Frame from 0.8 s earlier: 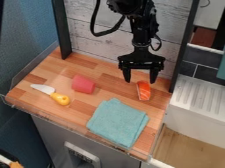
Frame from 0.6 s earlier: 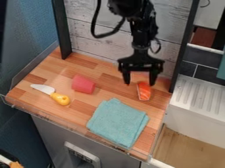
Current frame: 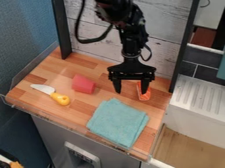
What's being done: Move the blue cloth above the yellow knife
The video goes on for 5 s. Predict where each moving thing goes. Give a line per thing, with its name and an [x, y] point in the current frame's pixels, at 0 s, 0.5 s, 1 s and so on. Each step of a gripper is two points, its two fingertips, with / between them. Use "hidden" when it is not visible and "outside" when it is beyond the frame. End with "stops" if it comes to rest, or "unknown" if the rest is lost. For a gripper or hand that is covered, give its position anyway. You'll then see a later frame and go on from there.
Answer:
blue cloth: [118, 123] [118, 123] [118, 123] [118, 123] [117, 118] [114, 108] [112, 95] [108, 86] [103, 80] [96, 79] [89, 78]
red plastic cup: [83, 85] [83, 85] [83, 85] [83, 85] [83, 84] [83, 84] [83, 82] [82, 69] [79, 60] [75, 58] [72, 56]
salmon sushi toy: [143, 90] [143, 90] [143, 90] [143, 90] [144, 90] [144, 88] [145, 81] [146, 79] stops
black robot gripper: [118, 93]/[143, 94] [111, 104]/[136, 106] [106, 113]/[131, 115] [107, 117]/[131, 118] [105, 115]/[129, 116] [103, 105]/[125, 105] [101, 94]/[122, 92] [98, 86]/[117, 82] [92, 80]/[111, 76] [85, 80]/[103, 75] [78, 80]/[96, 73]

